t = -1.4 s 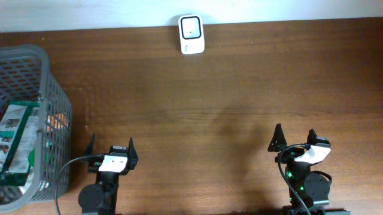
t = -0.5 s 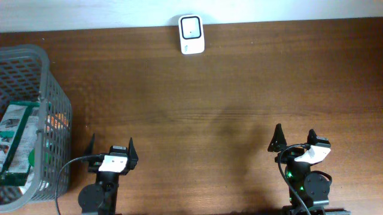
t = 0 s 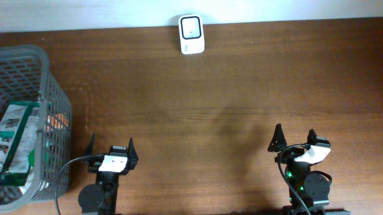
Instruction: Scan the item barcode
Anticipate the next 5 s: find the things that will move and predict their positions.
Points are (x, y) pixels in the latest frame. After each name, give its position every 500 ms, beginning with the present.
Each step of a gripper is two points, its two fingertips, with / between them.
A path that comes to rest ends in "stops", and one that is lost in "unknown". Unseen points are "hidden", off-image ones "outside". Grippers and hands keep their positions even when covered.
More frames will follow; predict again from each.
robot's left gripper: (95, 133)/(129, 138) (95, 133)/(129, 138) (95, 133)/(129, 138) (95, 133)/(129, 137) (92, 120)/(130, 128) (92, 75)/(130, 90) (109, 68)/(141, 84) outside/(24, 84) outside/(13, 129) (29, 171)/(44, 141) (40, 165)/(48, 150)

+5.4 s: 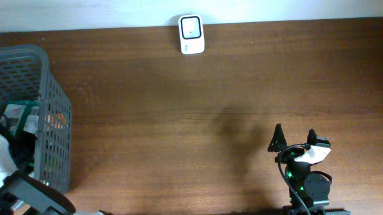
small jar with green lid: (36, 159) (61, 108) (98, 73) (172, 99) (174, 102) stops
robot's left gripper: (38, 163)/(46, 147) outside (88, 70)/(109, 62) (163, 91)/(180, 90) (168, 100)/(183, 98) (157, 95)/(185, 90) (29, 70)/(66, 45) outside (5, 136)/(34, 118) (16, 138)/(46, 127) (23, 135)/(36, 131)

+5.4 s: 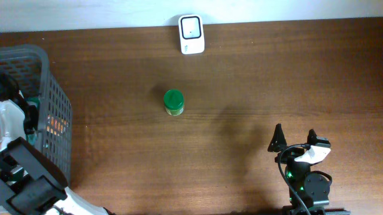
large green and white pouch: (16, 137) (11, 128) (6, 119) hidden (147, 55) (225, 69) (230, 89) (223, 103) (219, 111) stops
robot's left gripper: (23, 127)/(23, 127) (25, 127)/(25, 127) outside outside (142, 44)/(142, 44) (233, 76)/(233, 76) (233, 94)/(233, 94) (230, 81)/(258, 94) (52, 38)/(91, 24) outside (19, 129)/(30, 111)

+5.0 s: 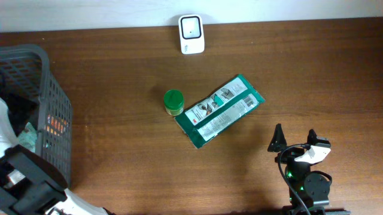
small orange packet: (56, 125) (56, 125) (46, 119) (24, 87) (98, 70) (186, 99) (228, 123) (240, 134) stops
robot's left gripper: (19, 129)/(30, 111) (46, 133)/(55, 118) (52, 124)/(52, 124) outside (103, 62)/(103, 62) (190, 88)/(190, 88) (239, 118)/(239, 118) (239, 123)/(251, 131) (209, 90)/(224, 94) (49, 47)/(69, 40) outside/(9, 92)

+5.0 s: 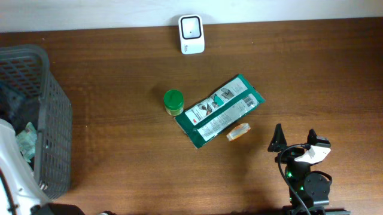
light teal packet: (27, 142) (27, 142) hidden (26, 139) (17, 89) (63, 94) (124, 115) (149, 124) stops
robot's left gripper: outside/(9, 92) (14, 137)/(29, 120) (29, 150)/(44, 135) (35, 144)/(35, 143) outside (91, 75)/(91, 75) (143, 114)/(144, 114) (147, 122)/(158, 120) (61, 68)/(83, 56) outside outside/(11, 133)

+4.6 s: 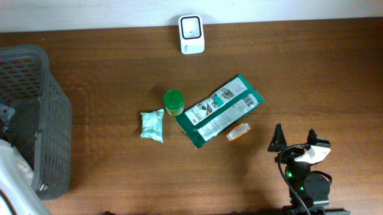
white tube with tan cap: (16, 167) (16, 167) hidden hidden hidden hidden (69, 52) (114, 91) (127, 101) (131, 111) (132, 113)
robot's left gripper: outside (2, 160)/(14, 140) (13, 175)/(28, 158) (19, 174)/(25, 168) (16, 161)/(18, 158) outside (79, 59)/(83, 59) (113, 95)/(115, 95) (128, 104)/(130, 104) (129, 115)/(136, 114) (126, 90)/(138, 87)

